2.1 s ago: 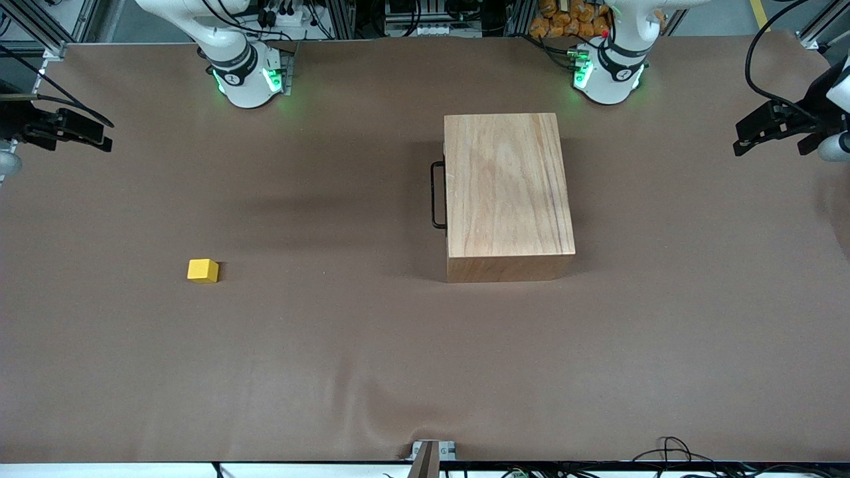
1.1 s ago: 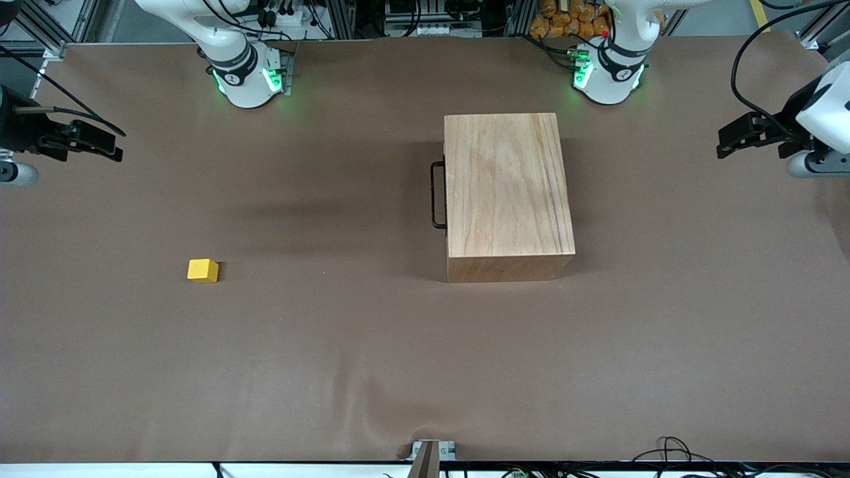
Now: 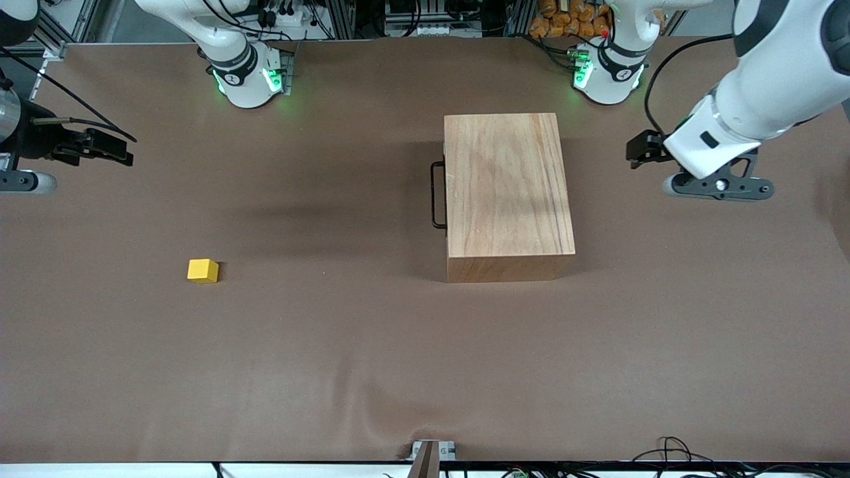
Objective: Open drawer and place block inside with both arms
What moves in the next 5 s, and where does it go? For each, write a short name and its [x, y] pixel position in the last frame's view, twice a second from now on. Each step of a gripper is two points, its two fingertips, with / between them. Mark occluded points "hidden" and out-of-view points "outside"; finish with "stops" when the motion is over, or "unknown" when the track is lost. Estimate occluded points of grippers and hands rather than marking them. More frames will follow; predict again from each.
robot's left gripper: [635, 164]/[688, 168] [566, 163]/[617, 163] [493, 171]/[541, 165] [422, 169]/[466, 165] [396, 190]/[437, 183] [387, 196]/[426, 189] [395, 196]/[433, 191] [398, 197]/[434, 192] [400, 196]/[436, 192] [399, 195]/[434, 191] [392, 192]/[428, 189]
robot's right gripper: [81, 161]/[130, 160] [83, 163]/[131, 162] [88, 167]/[136, 167] [91, 168]/[139, 168] [91, 168]/[139, 168] [93, 168]/[140, 168] [92, 170]/[140, 170] [90, 175]/[137, 176] [106, 196]/[151, 197] [130, 225]/[170, 227] [150, 240]/[188, 241]

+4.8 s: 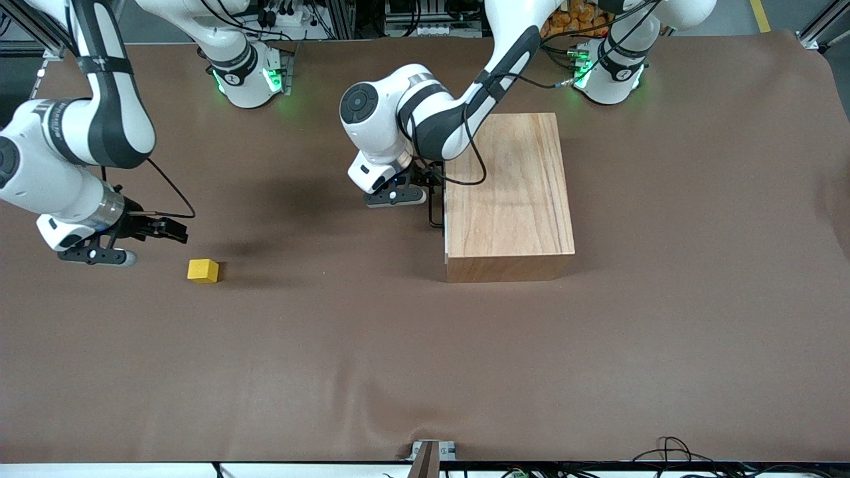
yellow block: [203, 271] [203, 271] [203, 271] [203, 271] [203, 271] [203, 271] [200, 271] [199, 271] [195, 265] [172, 240] [148, 216]
wooden drawer with black handle: [494, 194] [486, 194] [473, 194] [462, 194] [461, 194] [461, 194] [461, 194] [461, 194] [458, 194] [444, 194] [429, 194]
robot's left gripper: [395, 192]/[431, 189] [385, 192]/[421, 189] [370, 189]/[407, 188] [358, 186]/[395, 187] [347, 182]/[384, 185] [353, 177]/[390, 178] [356, 174]/[393, 175] [362, 175]/[399, 176] [361, 179]/[397, 180] [351, 181]/[387, 183] [326, 168]/[362, 174]
robot's right gripper: [145, 236]/[183, 239] [160, 249]/[197, 250] [183, 275]/[217, 276] [192, 278]/[225, 278] [189, 276]/[222, 277] [189, 275]/[218, 276] [194, 274]/[213, 275] [193, 274]/[213, 274] [192, 273]/[212, 274] [181, 263]/[202, 263] [140, 219]/[163, 218]

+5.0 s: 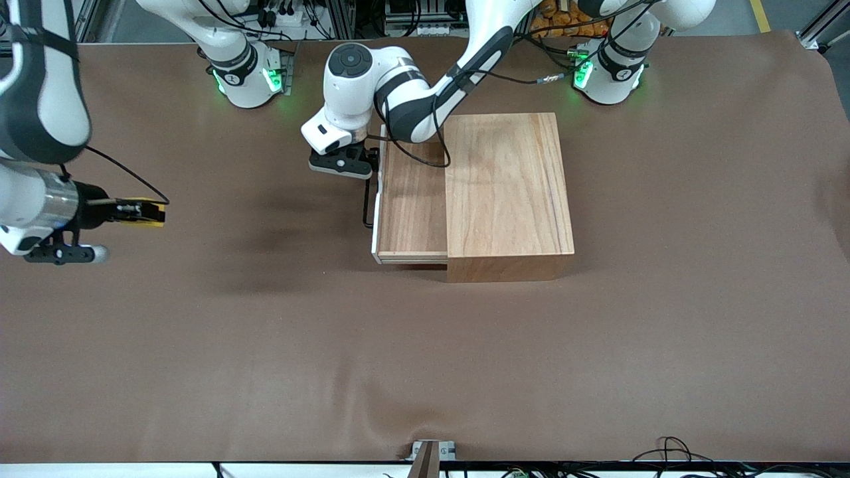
yellow block: [146, 214] [186, 199] [263, 199] [328, 200] [384, 202] [411, 198] hidden [410, 193] stops
robot's left gripper: [324, 167]/[360, 173] [316, 156]/[355, 162] [368, 140]/[414, 145] [457, 147]/[508, 153] [561, 177]/[616, 179] [666, 198]/[721, 198] [706, 147]/[764, 147] [717, 122]/[779, 120] [735, 136]/[797, 134] [739, 145]/[799, 142] [747, 150]/[806, 146]
robot's right gripper: [139, 216]/[162, 216] [167, 202]/[192, 202] [255, 191]/[281, 196] [313, 207]/[338, 210] [374, 202]/[397, 204] [397, 204]/[419, 205] [396, 196]/[433, 196] [299, 186]/[344, 185] [158, 185]/[205, 179] [79, 159]/[129, 153] [49, 155]/[103, 149]

